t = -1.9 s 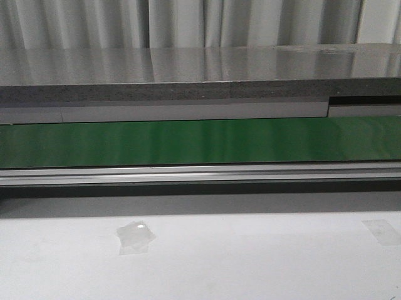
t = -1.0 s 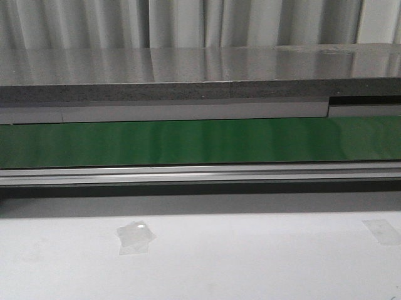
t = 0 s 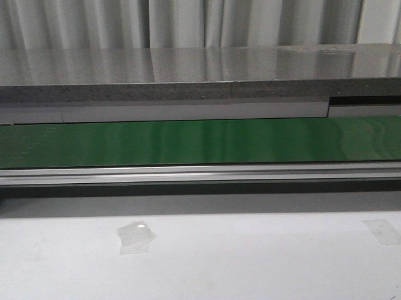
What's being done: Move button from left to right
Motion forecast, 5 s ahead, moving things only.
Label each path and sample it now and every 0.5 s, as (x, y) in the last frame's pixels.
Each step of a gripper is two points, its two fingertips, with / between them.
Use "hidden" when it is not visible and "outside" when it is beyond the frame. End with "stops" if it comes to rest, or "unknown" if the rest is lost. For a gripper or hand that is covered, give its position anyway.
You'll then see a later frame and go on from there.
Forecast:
yellow push button with black body: hidden hidden hidden hidden (4, 129) (18, 131) (33, 133) (55, 134) (81, 134) (106, 133) (133, 133)

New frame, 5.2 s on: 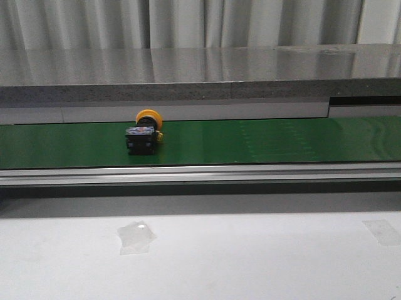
yellow push button with black body: (144, 133) (173, 132) (201, 132) (228, 131) (256, 130) (285, 129) (315, 129) (334, 129) hidden hidden hidden
robot's right gripper: outside outside outside outside (389, 54)/outside (327, 79)/(368, 85) (306, 111)/(343, 112) (317, 137)/(342, 136) (363, 78)/(387, 74) outside outside

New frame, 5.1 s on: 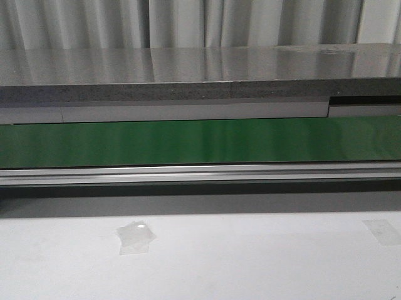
robot's right gripper: outside outside outside outside outside outside outside (391, 4)/outside outside outside outside

